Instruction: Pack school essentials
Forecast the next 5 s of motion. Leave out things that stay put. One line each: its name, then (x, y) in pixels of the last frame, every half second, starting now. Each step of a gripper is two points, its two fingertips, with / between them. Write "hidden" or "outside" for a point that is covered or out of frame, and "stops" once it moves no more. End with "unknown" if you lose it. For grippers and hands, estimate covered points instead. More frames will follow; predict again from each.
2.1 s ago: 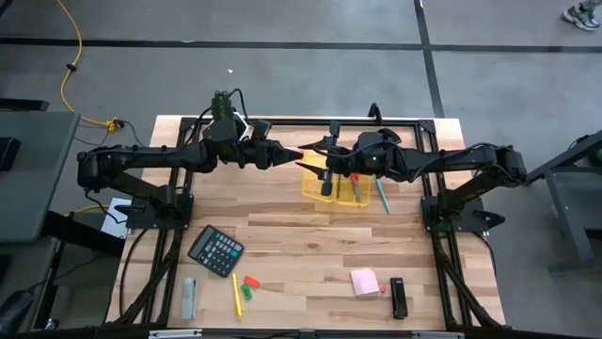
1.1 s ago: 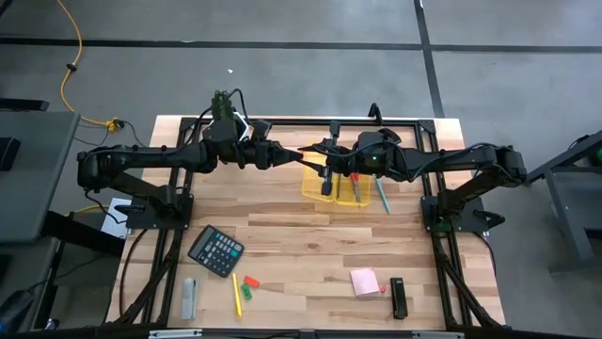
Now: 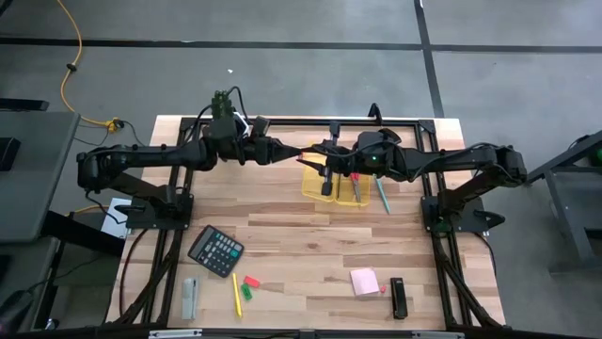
small orange eraser cap: (300, 155) (327, 144) (353, 151) hidden hidden hidden hidden (340, 196) stops
robot's left gripper: (302, 150)/(301, 151) (272, 112)/(270, 116) (247, 119)/(248, 126) (248, 121)/(248, 129) (248, 120)/(248, 128) (248, 120)/(248, 127) (248, 120)/(248, 127) (249, 125)/(250, 133) (251, 132)/(251, 140) stops
robot's right gripper: (297, 160)/(298, 153) (320, 149)/(322, 142) (348, 156)/(350, 151) (346, 195)/(347, 190) (345, 200)/(345, 195) (342, 202)/(342, 194) (347, 192)/(348, 180) (344, 147)/(348, 136) (345, 141)/(348, 128) (372, 178)/(380, 171) (381, 201)/(390, 198)

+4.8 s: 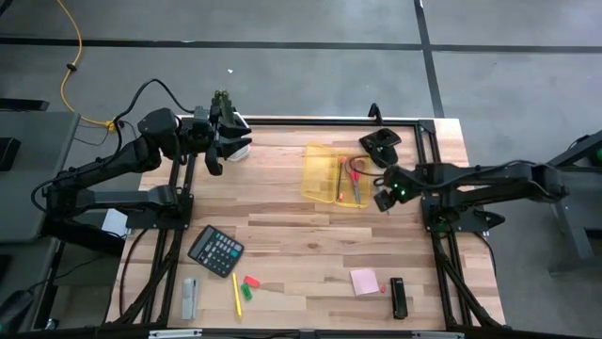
light blue pen: (382, 194) (382, 194) (382, 194) hidden hidden (358, 175) (338, 154) (329, 151) (325, 151) (344, 165) (347, 174)
robot's right gripper: (379, 201)/(388, 197) (382, 200)/(390, 196) (381, 201)/(389, 198) (387, 200)/(388, 199) (392, 206)/(392, 206) (357, 182)/(357, 181) (327, 157)/(327, 157) (319, 157)/(319, 157) (329, 159)/(329, 159) (352, 175)/(352, 175) (345, 180)/(345, 180)

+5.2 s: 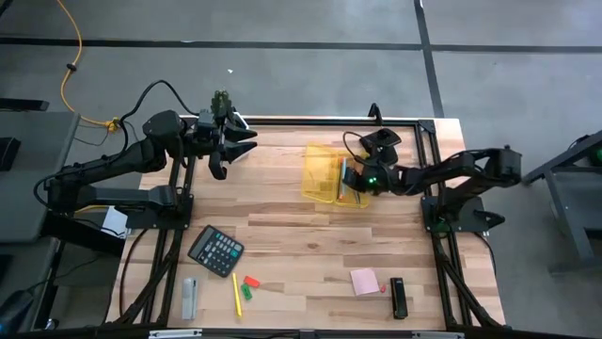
yellow highlighter: (236, 295) (236, 295) (236, 295) (236, 295) (236, 295) (236, 295) (236, 295) (236, 295) (236, 295) (236, 295) (246, 258)
robot's left gripper: (257, 135)/(256, 143) (257, 135)/(256, 143) (257, 135)/(256, 143) (257, 135)/(256, 143) (257, 135)/(257, 144) (257, 134)/(257, 144) (259, 191)/(256, 200) (233, 267)/(225, 274) (237, 281)/(229, 287) (238, 281)/(230, 285) (234, 283)/(234, 283)
robot's right gripper: (343, 182)/(343, 182) (341, 182)/(342, 183) (337, 177)/(343, 179) (348, 153)/(349, 150) (349, 152)/(350, 140) stops

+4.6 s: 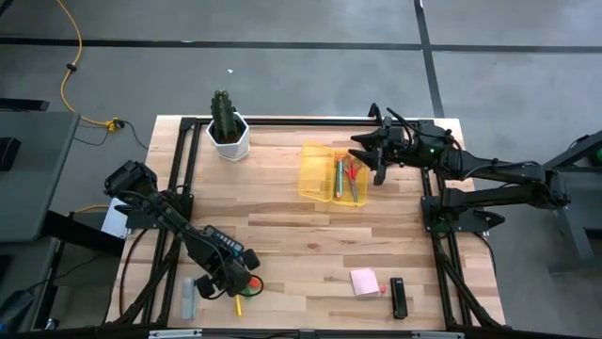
yellow highlighter: (236, 295) (249, 249) (261, 203) (273, 163) (281, 147) (295, 142) (311, 144) (327, 147) (336, 147) (346, 147) (355, 147)
robot's left gripper: (237, 281)/(231, 285) (232, 283)/(231, 283) (234, 256)/(234, 256) (268, 161)/(268, 161) (284, 155)/(284, 155) (289, 150)/(289, 151) (317, 160)/(317, 160) (323, 159)/(323, 160) (323, 160)/(323, 160) (303, 146)/(304, 154) (261, 149)/(261, 160)
robot's right gripper: (348, 150)/(350, 139) (348, 150)/(350, 139) (348, 151)/(350, 140) (348, 151)/(350, 140) (348, 150)/(350, 139) (343, 153)/(344, 143) (320, 155)/(321, 145) (320, 159)/(320, 150) (320, 154)/(320, 154) (338, 150)/(338, 150) (348, 151)/(348, 151)

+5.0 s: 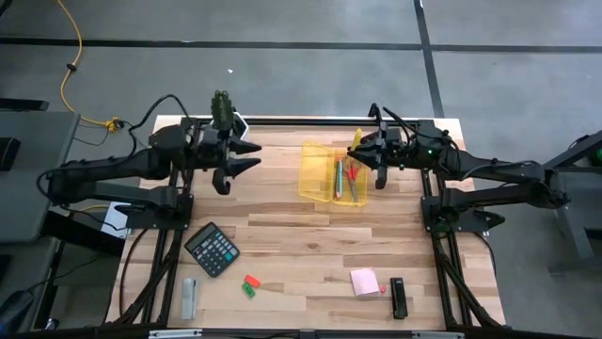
yellow highlighter: (355, 147) (344, 163) (338, 173) stops
robot's left gripper: (261, 149)/(261, 160) (257, 144)/(257, 155) (258, 145)/(258, 155) (258, 144)/(258, 155) (258, 144)/(258, 155) (258, 144)/(258, 155) (258, 144)/(258, 155) (258, 144)/(258, 155) (258, 143)/(258, 154) (263, 166)/(262, 176) (259, 250)/(254, 260)
robot's right gripper: (348, 151)/(348, 151) (344, 153)/(344, 153) (339, 179)/(339, 179) (338, 184)/(338, 184) (336, 182)/(341, 183) (345, 161)/(350, 161) (354, 143)/(353, 135) (352, 151)/(351, 141) (352, 154)/(351, 145) (350, 176)/(348, 167) (350, 173)/(348, 165)

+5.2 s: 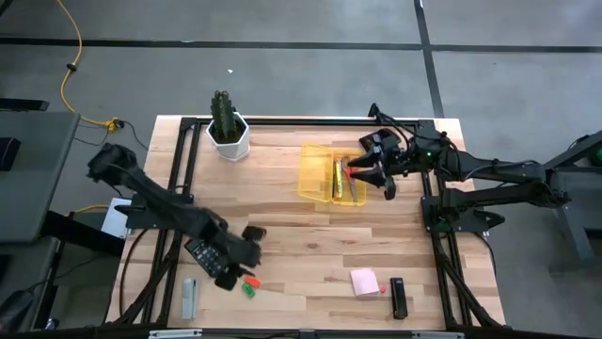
red-orange rectangular eraser: (252, 281) hidden hidden hidden hidden hidden hidden hidden (266, 159) (271, 152) (274, 147)
robot's left gripper: (259, 265)/(253, 275) (260, 277)/(255, 286) (257, 279)/(252, 288) (257, 276)/(252, 285) (255, 275)/(251, 284) (252, 280)/(250, 283) (259, 275)/(257, 279) (274, 198)/(273, 203) (267, 154)/(267, 158) (267, 150)/(267, 154) (286, 138)/(286, 141)
robot's right gripper: (350, 175)/(348, 166) (350, 178)/(348, 170) (350, 179)/(349, 171) (350, 179)/(349, 171) (350, 179)/(349, 171) (350, 179)/(349, 171) (350, 179)/(349, 170) (350, 179)/(348, 170) (351, 169)/(349, 159) (348, 163)/(348, 153) (324, 160)/(327, 150)

